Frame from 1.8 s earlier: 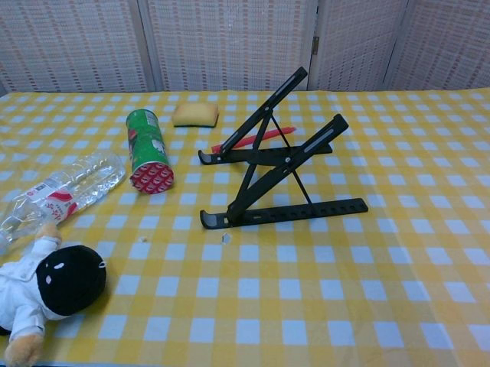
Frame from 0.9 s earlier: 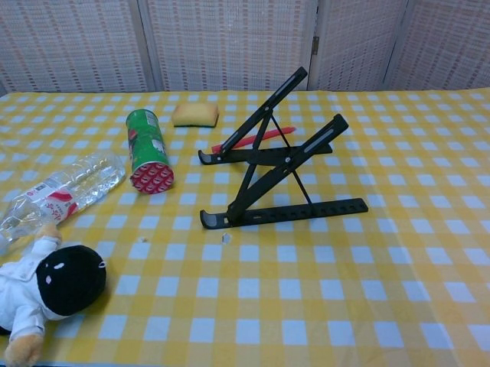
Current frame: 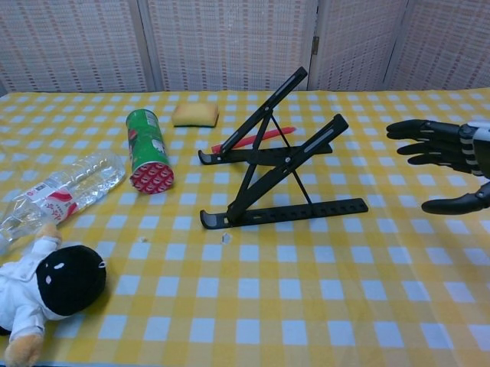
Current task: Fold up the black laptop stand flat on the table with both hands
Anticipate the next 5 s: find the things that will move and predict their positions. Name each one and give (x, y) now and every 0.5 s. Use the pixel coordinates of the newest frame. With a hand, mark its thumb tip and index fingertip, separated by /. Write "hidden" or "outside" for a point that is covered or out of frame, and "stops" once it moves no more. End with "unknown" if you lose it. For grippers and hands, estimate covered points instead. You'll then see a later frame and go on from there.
black folding laptop stand: (276, 162) (276, 162) (264, 162) (247, 162) (248, 163) (250, 164) (250, 164) (249, 164) (243, 166) (239, 168) (236, 169)
right robot hand: (423, 206)/(387, 128) (346, 183)/(324, 124) (255, 159)/(234, 96) (194, 165)/(178, 101) (240, 173)/(212, 102) (281, 186)/(247, 148) (261, 193)/(239, 160) (238, 206)/(225, 178) (219, 222)/(210, 197) (231, 214)/(217, 180) (253, 187)/(234, 146)

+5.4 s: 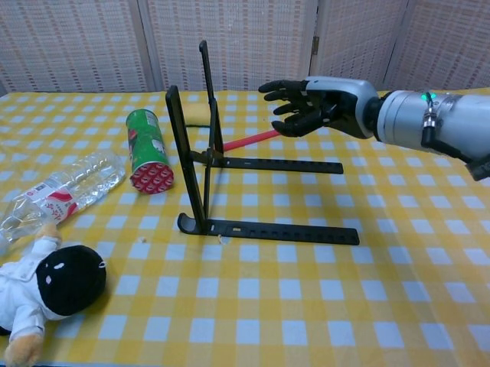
black folding laptop stand: (236, 169) (236, 169) (235, 169) (234, 191) (247, 234) (256, 267) (259, 274) stops
left robot hand: outside outside outside outside outside outside outside (48, 235)/(108, 150) (116, 257)/(175, 192) (151, 269)/(204, 212) (164, 272)/(211, 222)
right robot hand: (273, 125)/(260, 89) (245, 104)/(227, 82) (208, 94)/(195, 72) (192, 102)/(175, 88) (182, 140)/(150, 126) (177, 173)/(131, 164) (187, 155)/(146, 153) (245, 88)/(199, 108) (302, 69)/(247, 92) (313, 84)/(260, 103) (320, 95)/(269, 111)

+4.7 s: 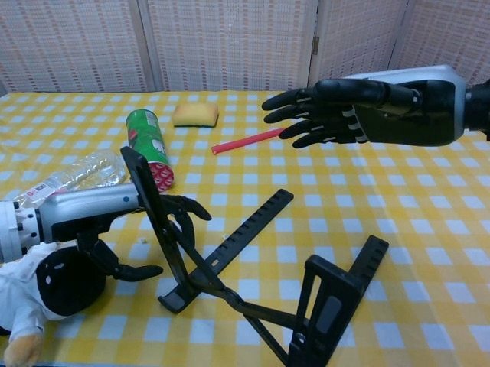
black folding laptop stand: (259, 274) (259, 274) (259, 274) (259, 274) (259, 274) (261, 272) (263, 269) (262, 260) (286, 255) (279, 274) (279, 274)
left robot hand: (161, 270)/(210, 218) (165, 274)/(212, 225) (167, 268)/(211, 224) (169, 268)/(212, 226) (168, 262)/(209, 224) (171, 263)/(210, 226) (172, 258)/(207, 228) (173, 240)/(206, 221) (208, 215)/(240, 178) (175, 191)/(210, 151) (159, 204)/(197, 154)
right robot hand: (315, 89)/(263, 106) (324, 99)/(273, 114) (328, 102)/(277, 115) (332, 101)/(279, 115) (332, 102)/(279, 115) (335, 103)/(283, 116) (338, 101)/(283, 114) (348, 90)/(287, 106) (375, 46)/(297, 70) (378, 159)/(295, 74) (375, 204)/(351, 164)

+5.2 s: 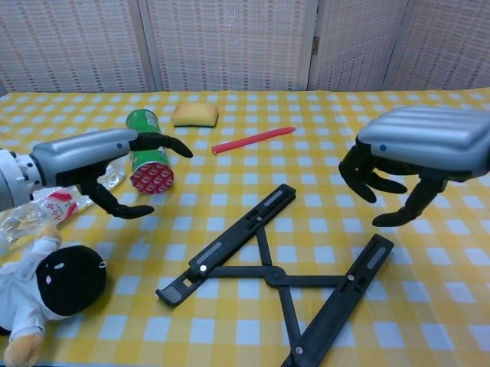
black folding laptop stand: (279, 274) (279, 274) (277, 274) (262, 269) (240, 266) (232, 266) (232, 266) (232, 266) (232, 266) (234, 266) (237, 266)
left robot hand: (152, 209)/(191, 156) (144, 217)/(183, 160) (145, 218)/(184, 160) (142, 217)/(180, 159) (138, 216)/(179, 161) (143, 220)/(181, 177) (154, 233)/(184, 199) (159, 243)/(210, 190) (163, 247)/(222, 185) (169, 246)/(226, 178) (180, 246)/(236, 173)
right robot hand: (374, 222)/(374, 200) (383, 249)/(380, 226) (381, 263)/(377, 238) (358, 249)/(353, 227) (328, 226)/(320, 204) (319, 228)/(310, 204) (319, 258)/(311, 232) (318, 284)/(307, 261) (310, 282)/(298, 259) (311, 286)/(298, 264) (300, 284)/(286, 263)

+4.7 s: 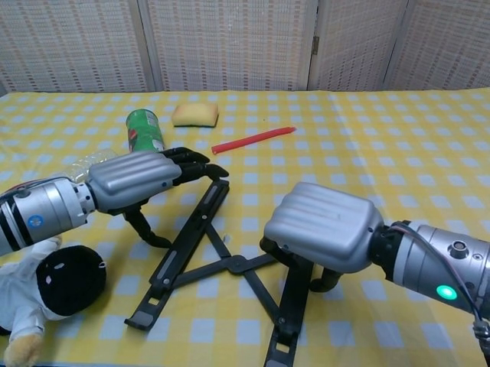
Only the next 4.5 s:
black folding laptop stand: (236, 265) (238, 267) (237, 268) (234, 268) (234, 268) (234, 268) (241, 267) (246, 267) stops
left robot hand: (171, 245)/(227, 174) (187, 247)/(241, 172) (195, 245)/(247, 167) (180, 226)/(226, 144) (153, 203)/(192, 120) (142, 202)/(179, 120) (140, 202)/(178, 120) (135, 193)/(171, 109) (85, 154)/(111, 69) outside
right robot hand: (310, 287)/(296, 265) (294, 282)/(279, 262) (281, 278)/(261, 255) (284, 280)/(228, 244) (292, 288)/(191, 243) (282, 284)/(184, 251) (273, 274)/(209, 252) (275, 256)/(200, 222) (372, 198)/(286, 130) outside

